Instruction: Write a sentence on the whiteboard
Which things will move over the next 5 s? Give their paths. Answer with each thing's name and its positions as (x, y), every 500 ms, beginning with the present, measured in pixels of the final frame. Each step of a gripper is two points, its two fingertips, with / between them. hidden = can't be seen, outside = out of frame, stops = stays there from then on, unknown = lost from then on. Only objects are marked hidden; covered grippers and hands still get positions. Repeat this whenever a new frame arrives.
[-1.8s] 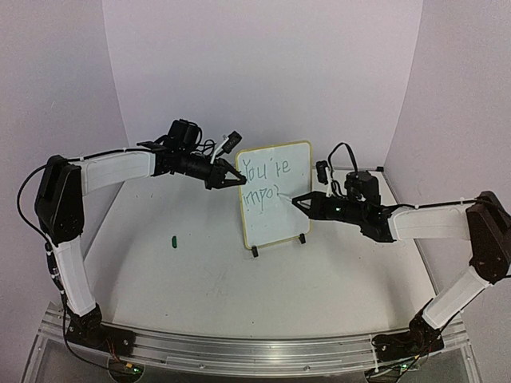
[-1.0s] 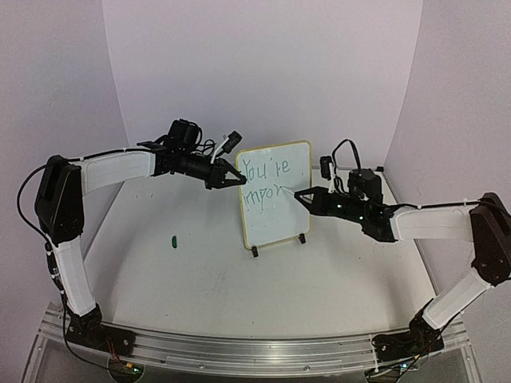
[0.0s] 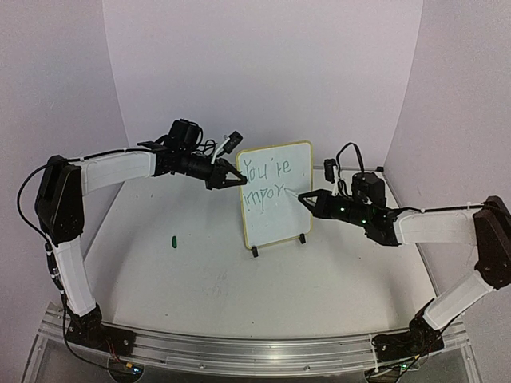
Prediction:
white marker pen: (299, 196) (303, 192) (305, 188) (301, 187) (301, 189) (302, 199) (304, 203) (310, 191) (314, 191) (314, 194) (313, 197)
right gripper: (298, 199)/(299, 195) (302, 195)/(303, 191) (304, 190)/(306, 186) (300, 189)/(302, 185) (299, 191)/(301, 188) (301, 201)/(303, 197) (303, 206)/(305, 202) (309, 193)/(311, 189) (312, 194)/(314, 190) (313, 196)/(315, 192) (312, 199)/(314, 195)

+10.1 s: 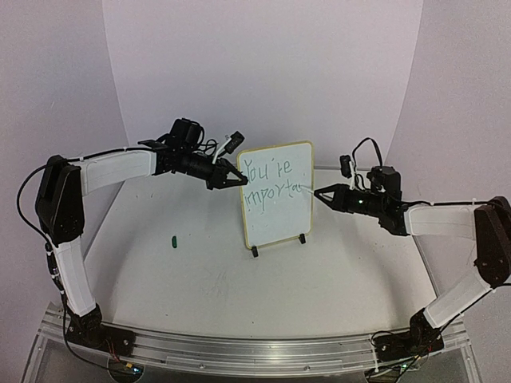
white marker pen: (315, 192) (317, 189) (319, 189) (321, 190) (321, 190) (321, 188) (323, 183) (320, 187) (321, 196) (322, 197) (325, 197)
right gripper: (314, 195)/(315, 191) (316, 191)/(317, 188) (318, 192)/(319, 188) (319, 192)/(321, 188) (319, 193)/(321, 189) (320, 190)/(321, 187) (321, 184)/(323, 181) (319, 189)/(320, 185) (320, 198)/(322, 194) stops

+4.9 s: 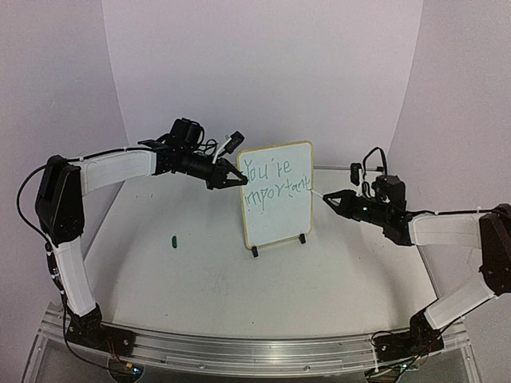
white marker pen: (324, 197) (327, 197) (277, 223) (266, 228) (265, 233) (264, 231) (266, 222) (270, 228) (271, 232) (275, 228) (277, 225)
right gripper: (323, 199)/(324, 195) (326, 199)/(327, 195) (277, 225)/(277, 221) (265, 229)/(266, 226) (264, 234)/(264, 231) (263, 233)/(263, 229) (264, 225)/(265, 221) (268, 230)/(269, 227) (269, 234)/(270, 230) (274, 230)/(275, 226) (276, 227)/(277, 223)

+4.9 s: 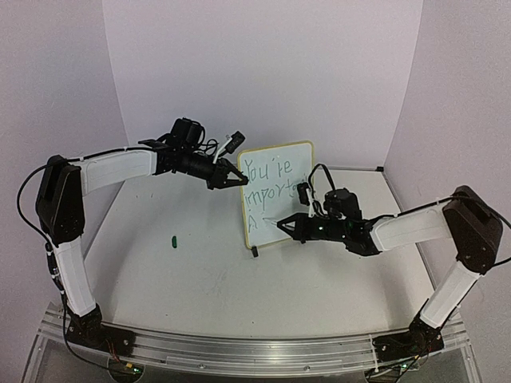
right gripper: (276, 226)/(277, 223) (274, 230)/(275, 226) (276, 228)/(277, 224) (278, 225)/(278, 222) (283, 221)/(284, 218) (284, 223)/(285, 219) (283, 226)/(283, 222) (281, 229)/(282, 225) (283, 230)/(283, 226) stops

